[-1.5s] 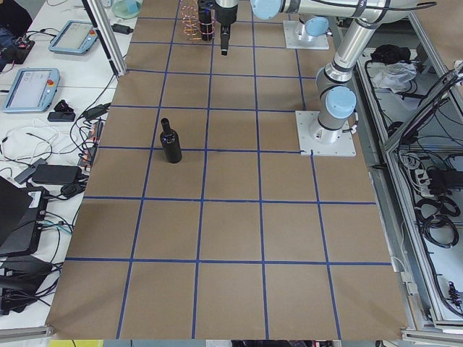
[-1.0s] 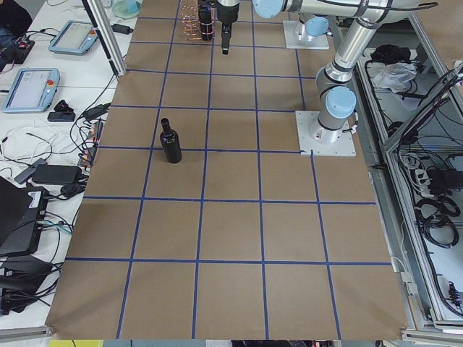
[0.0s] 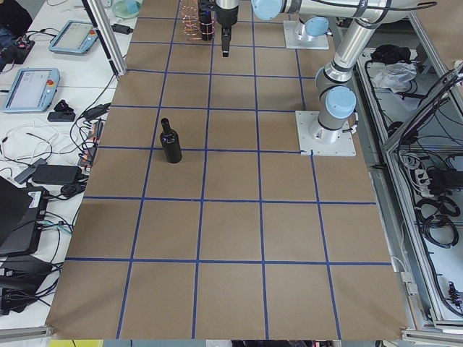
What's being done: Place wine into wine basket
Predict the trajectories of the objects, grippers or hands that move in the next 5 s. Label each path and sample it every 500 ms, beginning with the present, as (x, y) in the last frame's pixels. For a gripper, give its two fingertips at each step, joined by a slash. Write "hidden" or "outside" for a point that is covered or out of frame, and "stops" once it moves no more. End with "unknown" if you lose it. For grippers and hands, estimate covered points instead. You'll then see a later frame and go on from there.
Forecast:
robot's left gripper: (226, 57)/(227, 42) (225, 58)/(226, 43) (225, 58)/(226, 42) (222, 59)/(223, 44) (203, 76)/(205, 60) (181, 105)/(184, 87) (163, 125)/(167, 106) (161, 132)/(165, 115) (163, 134)/(165, 121) (165, 132)/(167, 125) (165, 130)/(167, 123)

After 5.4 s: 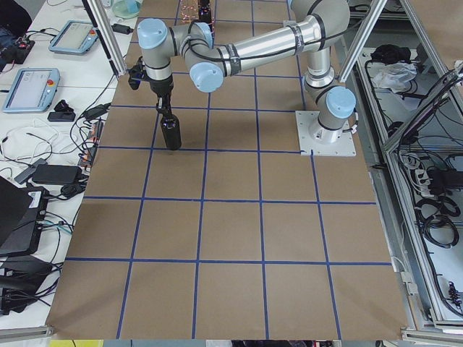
dark wine bottle: (170, 129) (188, 101) (206, 74) (221, 63) (224, 63) (227, 63) stops
robot's left gripper: (167, 117)/(168, 110) (182, 81)/(182, 76) (205, 55)/(206, 50) (221, 47)/(221, 43) (227, 45)/(228, 41) (228, 47)/(228, 43) (228, 48)/(228, 44) (227, 49)/(228, 41) (219, 50)/(219, 37) (206, 57)/(204, 43) (201, 80)/(199, 65)
robot's right gripper: outside outside outside outside outside outside outside outside outside outside (225, 27)/(226, 16)

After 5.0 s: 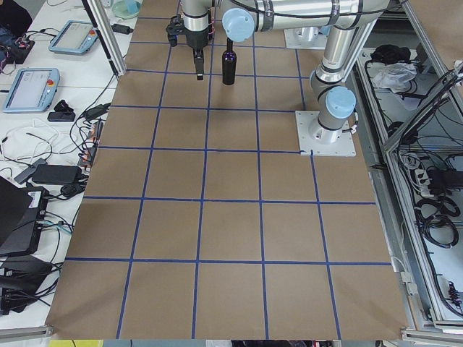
robot's left gripper: (201, 79)/(199, 64) (203, 90)/(202, 74) (204, 92)/(203, 76) (205, 92)/(203, 76) (206, 92)/(204, 77) (206, 89)/(204, 74) (209, 87)/(207, 71) (208, 89)/(207, 73) (210, 91)/(209, 75) (210, 89)/(208, 74) (204, 83)/(203, 67)
robot's right gripper: (226, 26)/(226, 14) (226, 41)/(227, 29) (230, 51)/(230, 39) (229, 52)/(229, 42) (228, 51)/(228, 42) (228, 50)/(228, 42) (230, 51)/(230, 45) (230, 50)/(230, 46) (228, 27)/(228, 23) outside outside

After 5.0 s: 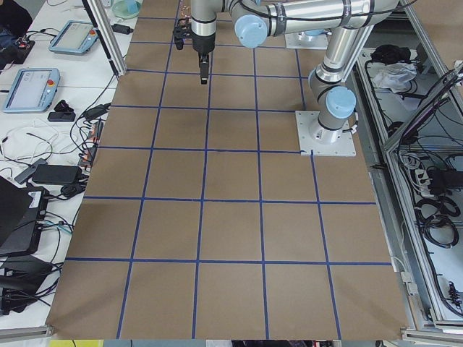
robot's left gripper: (204, 84)/(203, 68) (209, 67)/(209, 52) (217, 65)/(217, 50) (221, 66)/(221, 51) stops

